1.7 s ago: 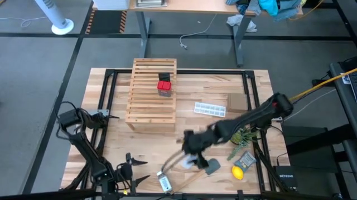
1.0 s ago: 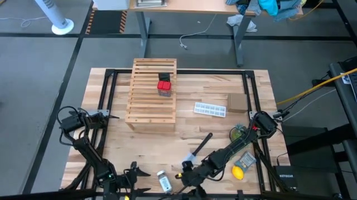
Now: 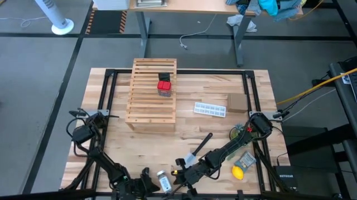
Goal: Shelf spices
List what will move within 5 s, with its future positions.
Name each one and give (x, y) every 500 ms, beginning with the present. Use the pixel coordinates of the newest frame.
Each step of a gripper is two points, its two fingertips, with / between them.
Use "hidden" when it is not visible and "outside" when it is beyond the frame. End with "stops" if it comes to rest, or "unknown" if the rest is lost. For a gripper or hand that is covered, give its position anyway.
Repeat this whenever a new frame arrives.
spice jar with white lid: (165, 182) (165, 175) (166, 168) (165, 163) (165, 162) (165, 162) (165, 162) (165, 162) stops
robot's left gripper: (160, 189)/(160, 190) (165, 183)/(165, 183) (168, 171)/(168, 171) (164, 170)/(164, 170) (154, 169)/(154, 169) (153, 163)/(153, 163) (155, 161)/(155, 161) (155, 162)/(155, 162) (156, 163)/(156, 163) (157, 164)/(157, 164) (159, 162)/(159, 162)
robot's right gripper: (174, 184)/(174, 183) (172, 178)/(171, 178) (166, 163)/(166, 162) (161, 154)/(161, 154) (171, 160)/(171, 160) (173, 159)/(173, 159) (174, 159)/(174, 159) (175, 161)/(175, 161) (175, 161)/(175, 161) (176, 161)/(176, 161) (178, 160)/(178, 160)

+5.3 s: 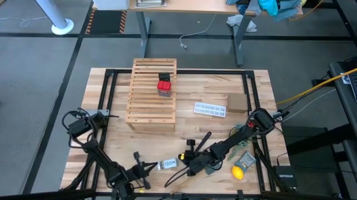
spice jar with white lid: (168, 164) (168, 164) (168, 164) (168, 164) (168, 161) (170, 159) (169, 159) (169, 159) (170, 159) stops
robot's left gripper: (158, 163)/(158, 163) (156, 168)/(156, 168) (156, 169)/(156, 169) (156, 169)/(156, 169) (156, 169)/(156, 169) (156, 169)/(156, 169) (157, 166)/(157, 166) (159, 162)/(159, 162) (161, 161)/(161, 161) (164, 163)/(164, 163) (167, 159)/(167, 159)

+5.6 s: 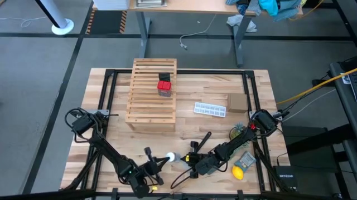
robot's left gripper: (170, 157)/(170, 157) (174, 158)/(174, 158) (177, 156)/(177, 156) (176, 157)/(176, 157) (173, 161)/(173, 161) (168, 169)/(168, 169) (171, 166)/(171, 166) (174, 163)/(174, 163) (173, 161)/(173, 161) (171, 156)/(171, 156) (168, 163)/(168, 163)
robot's right gripper: (181, 159)/(181, 159) (181, 158)/(181, 158) (182, 156)/(182, 156) (182, 155)/(182, 155) (180, 159)/(180, 159) (179, 159)/(179, 159) (179, 152)/(179, 152) (178, 156)/(178, 156) (179, 159)/(179, 159) (179, 161)/(179, 161) (182, 160)/(182, 159)

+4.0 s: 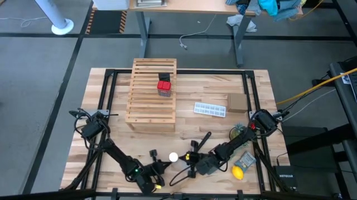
robot's left gripper: (173, 161)/(173, 161) (171, 156)/(171, 156) (168, 163)/(168, 163) (172, 164)/(172, 164) (174, 160)/(174, 160) (172, 157)/(172, 157) (163, 165)/(163, 165) (155, 164)/(155, 164) stops
robot's right gripper: (179, 159)/(179, 159) (179, 161)/(179, 161) (182, 160)/(182, 159) (183, 154)/(183, 154) (181, 157)/(181, 157) (181, 159)/(181, 159) (181, 162)/(181, 162) (183, 164)/(183, 164) (186, 179)/(184, 174) (186, 183)/(182, 171) (188, 175)/(185, 164)

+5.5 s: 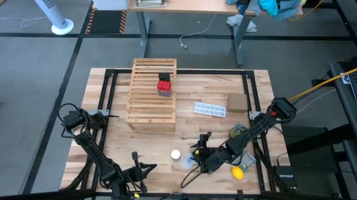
spice jar with white lid: (176, 156) (176, 156) (175, 156) (174, 157) (174, 157) (174, 159) (173, 159) (173, 160) (171, 159) (171, 146) (168, 132)
robot's left gripper: (157, 164)/(157, 164) (157, 164)/(157, 164) (157, 164)/(157, 164) (157, 165)/(157, 165) (159, 165)/(159, 165) (163, 164)/(163, 164) (168, 158)/(168, 158) (169, 159)/(169, 159) (165, 161)/(165, 161) (158, 167)/(158, 167) (158, 167)/(158, 167)
robot's right gripper: (190, 158)/(191, 147) (183, 160)/(183, 149) (178, 161)/(178, 151) (177, 162)/(176, 152) (176, 162)/(175, 152) (176, 163)/(173, 153) (175, 165)/(172, 155) (172, 166)/(170, 158) (170, 166)/(168, 158) (167, 150)/(166, 141) (164, 118)/(164, 110)

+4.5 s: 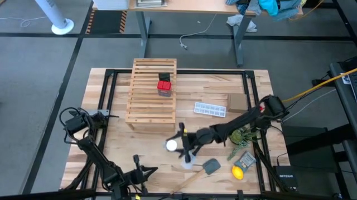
spice jar with white lid: (171, 146) (168, 132) (165, 119) (162, 105) stops
robot's left gripper: (158, 167)/(158, 167) (158, 167)/(158, 167) (158, 167)/(158, 167) (158, 167)/(158, 167) (158, 167)/(158, 167) (158, 167)/(158, 167) (157, 166)/(157, 166) (156, 162)/(156, 162) (151, 150)/(151, 150) (144, 143)/(144, 143) (134, 152)/(134, 152)
robot's right gripper: (167, 150)/(166, 141) (164, 118)/(164, 110) (163, 110)/(163, 102) (161, 110)/(162, 101) (161, 112)/(162, 98) (163, 110)/(164, 95) (175, 117)/(174, 101) (201, 123)/(199, 107) (218, 144)/(213, 127) (228, 148)/(222, 132) (230, 149)/(223, 134)

